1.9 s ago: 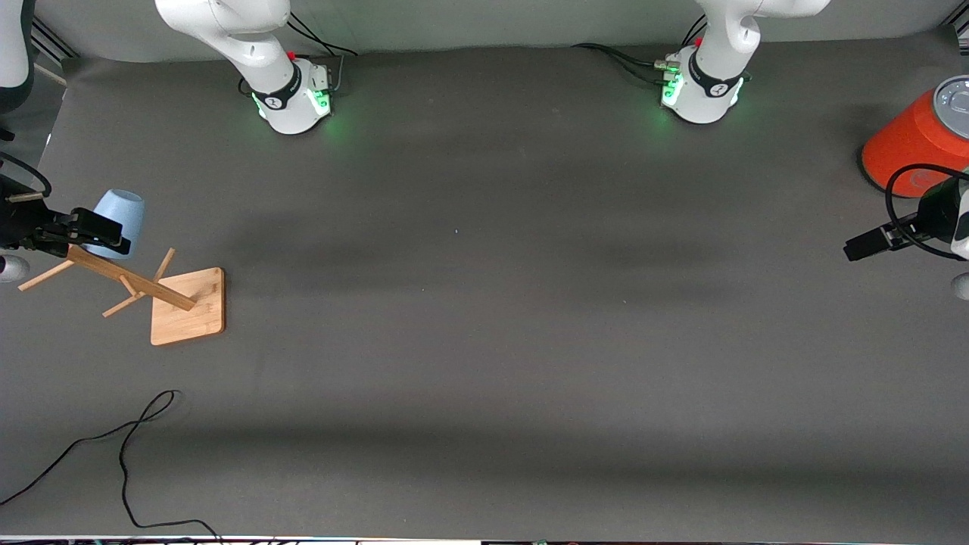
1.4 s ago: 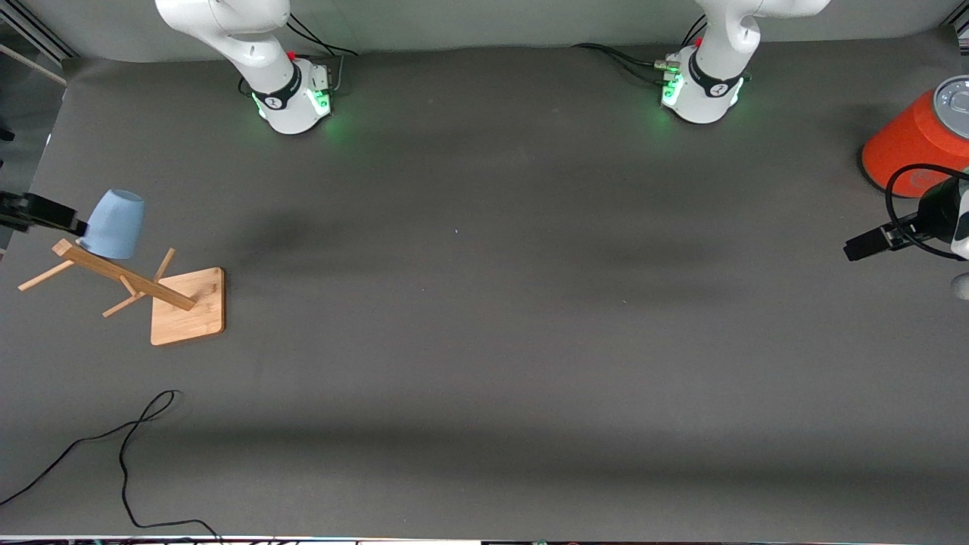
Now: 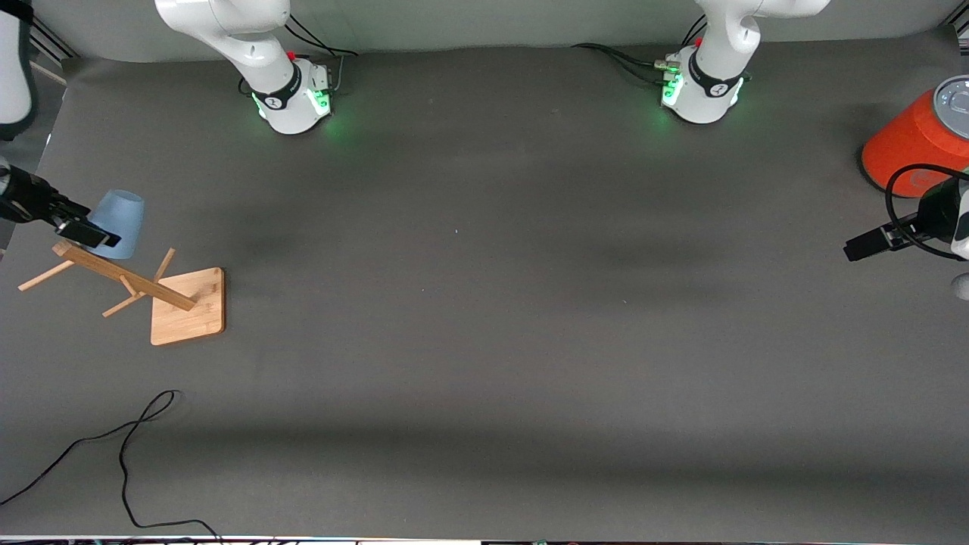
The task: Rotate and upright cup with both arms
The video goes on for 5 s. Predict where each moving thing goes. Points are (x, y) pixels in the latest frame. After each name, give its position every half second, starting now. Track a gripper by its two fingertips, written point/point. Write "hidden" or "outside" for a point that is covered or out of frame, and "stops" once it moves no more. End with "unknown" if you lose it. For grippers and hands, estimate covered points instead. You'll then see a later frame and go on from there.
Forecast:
light blue cup: (115, 223) (115, 223) (116, 220) (136, 183) (211, 154) (343, 174) (433, 210) (488, 236) (529, 260) (531, 270) (535, 275)
robot's left gripper: (850, 254)/(911, 235) (850, 254)/(911, 235) (862, 259)/(923, 239) (860, 262)/(922, 242) (839, 260)/(901, 243) (824, 255)/(884, 243) stops
robot's right gripper: (87, 215)/(115, 241) (108, 217)/(135, 242) (111, 219)/(134, 240) (127, 182)/(148, 205) (200, 146)/(218, 175) (339, 156)/(353, 193) (465, 210)/(471, 248) (515, 229)/(517, 263) (524, 247)/(523, 278) (524, 254)/(521, 289) (526, 258)/(523, 294)

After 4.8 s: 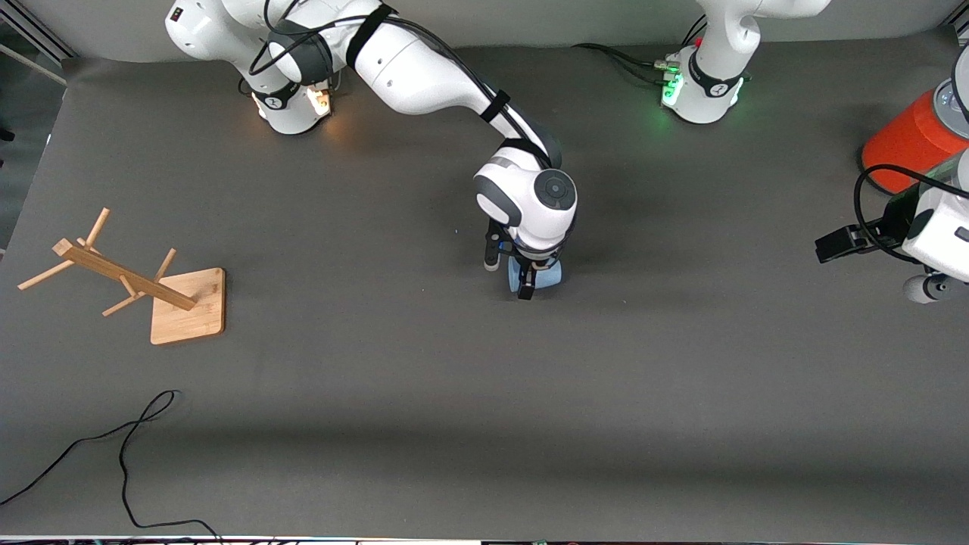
light blue cup: (535, 274) (535, 276) (535, 279) (535, 279) hidden hidden hidden (535, 279) (537, 279) (546, 283) (553, 288)
robot's left gripper: (822, 256)/(885, 244) (821, 256)/(883, 244) (816, 256)/(878, 244) (745, 249)/(806, 238) (606, 252)/(664, 237) (496, 284)/(543, 265) (490, 291)/(530, 278) (498, 288)/(529, 290) (520, 288)/(544, 295) (542, 292)/(546, 293) (576, 293)/(579, 294)
robot's right gripper: (525, 258)/(521, 293) (529, 243)/(525, 281) (465, 204)/(473, 252) (262, 215)/(296, 260) (124, 224)/(167, 253) (71, 238)/(123, 244) (64, 249)/(119, 248) stops

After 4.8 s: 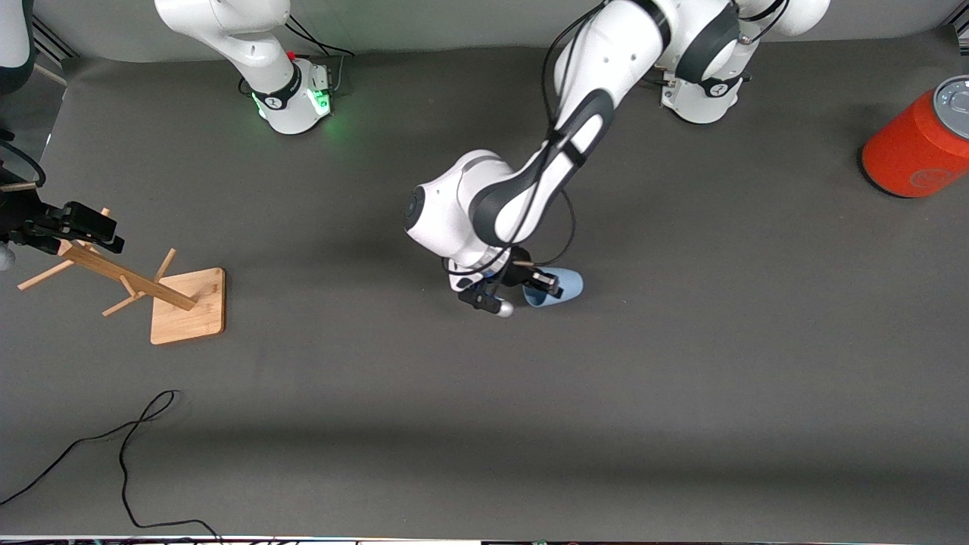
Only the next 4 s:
light blue cup: (553, 288) hidden (596, 296) (549, 308) (539, 315) stops
robot's left gripper: (557, 293)/(559, 293) (616, 286)/(621, 286) (614, 294)/(618, 293) (564, 304)/(568, 302) (551, 317)/(555, 316) (539, 322)/(550, 316) (551, 331)/(593, 308) (686, 335)/(740, 314) (837, 285)/(901, 273)

